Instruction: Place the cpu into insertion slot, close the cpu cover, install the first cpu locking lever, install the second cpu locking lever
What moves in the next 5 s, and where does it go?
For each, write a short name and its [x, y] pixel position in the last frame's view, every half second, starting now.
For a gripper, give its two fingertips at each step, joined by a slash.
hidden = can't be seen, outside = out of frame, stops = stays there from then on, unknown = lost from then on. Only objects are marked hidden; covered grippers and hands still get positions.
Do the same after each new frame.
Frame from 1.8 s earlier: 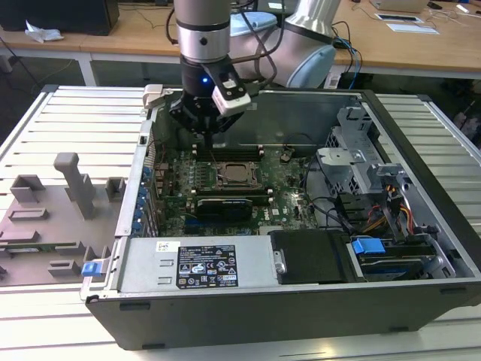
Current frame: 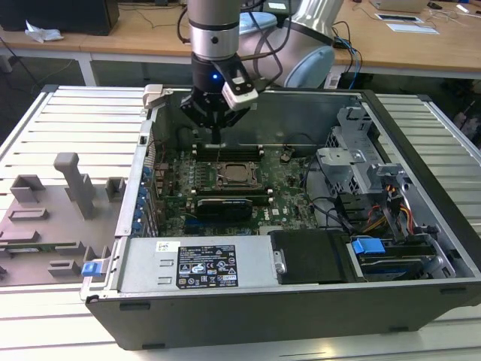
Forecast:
thin metal CPU locking lever: [219, 153] [224, 154] [228, 155] [232, 156] [233, 156] [233, 156] [233, 157] [234, 159] stops
gripper: [217, 144]/[217, 144] [224, 144]/[224, 144] [225, 148]/[225, 148] [225, 152]/[225, 152] [225, 156]/[225, 156] [227, 157]/[226, 157] [231, 157]/[231, 157] [235, 160]/[235, 160] [239, 162]/[239, 162] stops

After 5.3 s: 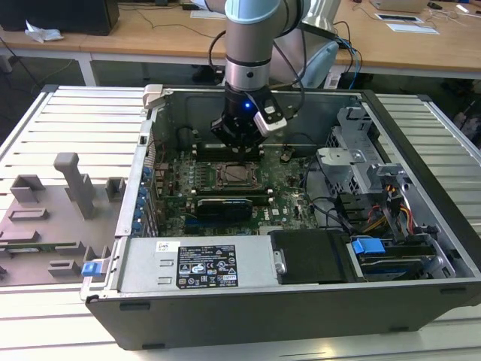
gripper: [241, 161]/[241, 161] [240, 166]/[240, 166] [240, 172]/[240, 172] [241, 172]/[240, 172] [241, 167]/[241, 167] [242, 162]/[241, 162] stops

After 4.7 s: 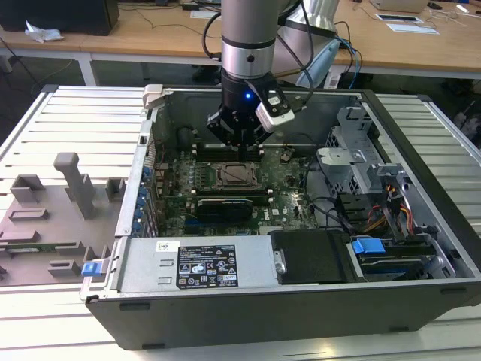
gripper: [242, 161]/[242, 161] [242, 161]/[242, 161] [242, 162]/[242, 162] [242, 167]/[242, 167] [243, 176]/[243, 176] [241, 175]/[241, 175] [236, 176]/[235, 176] [231, 180]/[231, 180] [224, 186]/[223, 186] [217, 188]/[217, 188] [215, 189]/[214, 189]

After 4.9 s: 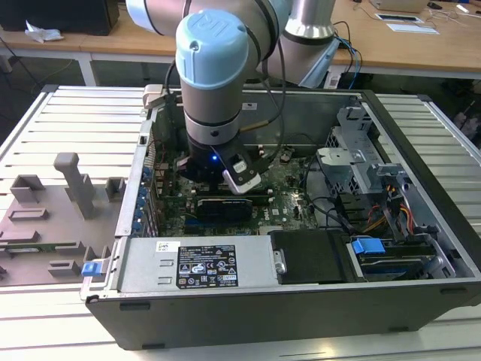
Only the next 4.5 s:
gripper: [215, 189]/[215, 189] [214, 189]/[214, 189] [215, 187]/[214, 187] [215, 186]/[214, 186] [221, 184]/[220, 184] [232, 182]/[231, 182] [235, 178]/[235, 179] [236, 175]/[236, 175] [237, 167]/[237, 167] [238, 166]/[238, 166]

